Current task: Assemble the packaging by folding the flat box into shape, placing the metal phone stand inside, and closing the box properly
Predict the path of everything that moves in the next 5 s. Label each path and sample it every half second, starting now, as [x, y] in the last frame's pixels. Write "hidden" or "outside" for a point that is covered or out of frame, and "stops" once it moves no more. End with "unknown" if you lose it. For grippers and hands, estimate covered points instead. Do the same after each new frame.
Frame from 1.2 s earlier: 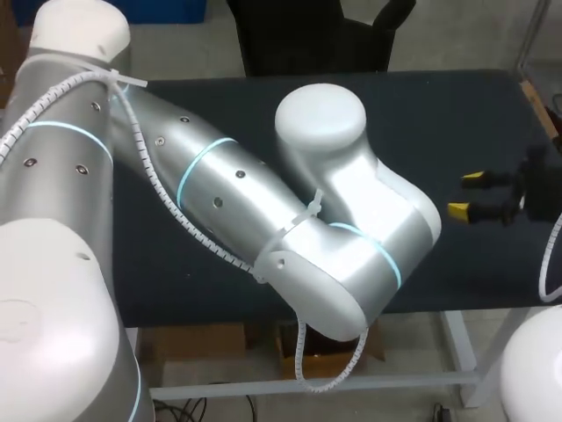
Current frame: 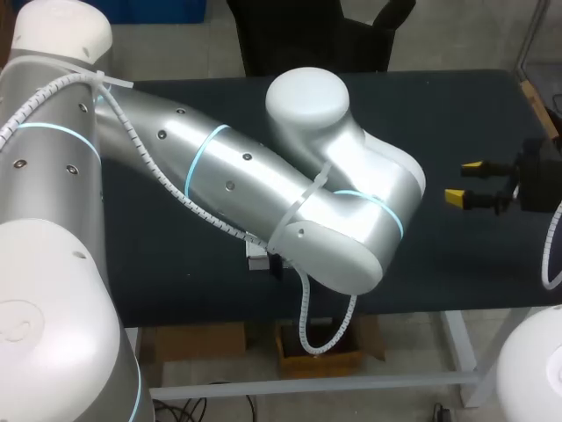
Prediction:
white cardboard box: [297, 237] [295, 230] [294, 215] [292, 197] [291, 179] [289, 161] [288, 143] [287, 127] [287, 120] stops
robot's left gripper: [305, 270] [300, 257] [299, 241] [297, 223] [294, 207] [292, 185] [292, 162] [290, 146] [288, 133] [289, 148] [273, 154]
robot's right gripper: [461, 181] [459, 180] [459, 180] [459, 170] [457, 164] stops

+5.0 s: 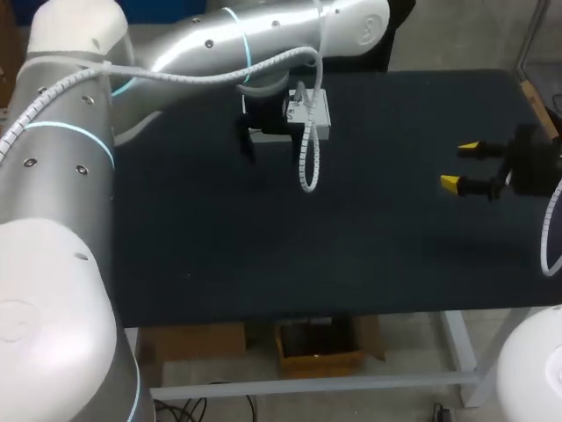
robot's left gripper: [273, 154] [260, 166] [257, 156] [252, 157] [247, 147] [238, 140] [236, 129] [231, 122] [234, 125] [223, 129] [226, 127]

